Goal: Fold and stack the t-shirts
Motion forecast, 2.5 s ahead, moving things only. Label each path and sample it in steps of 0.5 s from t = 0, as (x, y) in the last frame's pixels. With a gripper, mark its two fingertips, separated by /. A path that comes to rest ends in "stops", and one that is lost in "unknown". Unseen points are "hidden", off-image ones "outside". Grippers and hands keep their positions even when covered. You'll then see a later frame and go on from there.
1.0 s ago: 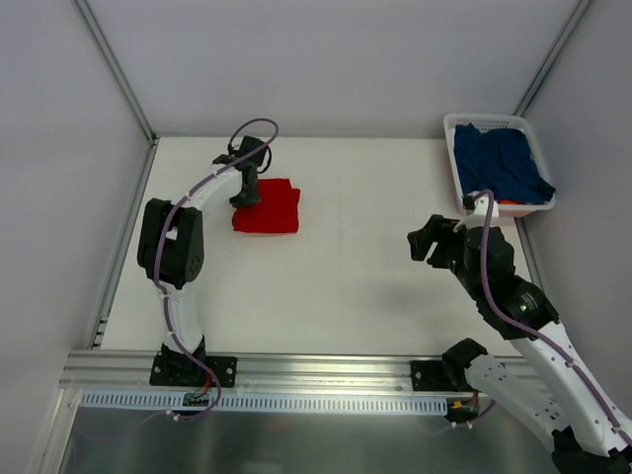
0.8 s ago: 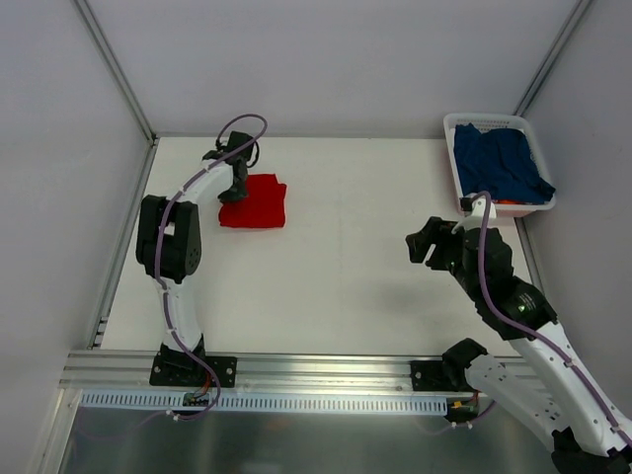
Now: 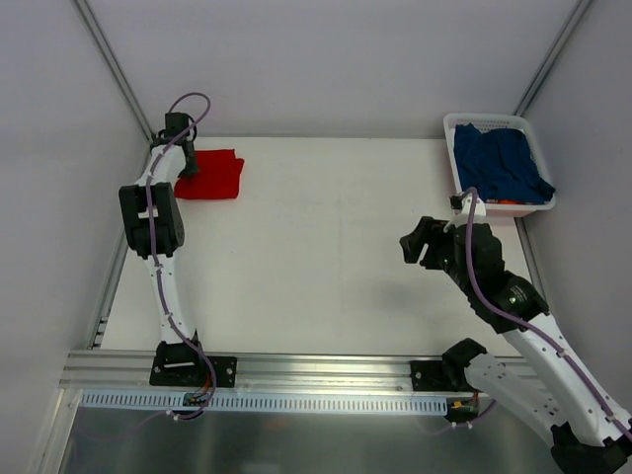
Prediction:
folded red t-shirt: (209, 175) (193, 160) stops
robot's left gripper: (184, 176)/(186, 175) (172, 159)/(174, 158) (165, 161)/(178, 160) (156, 165)/(186, 161) (162, 134)/(195, 131) (226, 140)/(259, 138)
robot's right gripper: (403, 239)/(429, 240) (399, 238)/(425, 240) (398, 237)/(424, 239) (397, 236)/(423, 238) (392, 241)/(425, 243) (390, 244)/(425, 246)

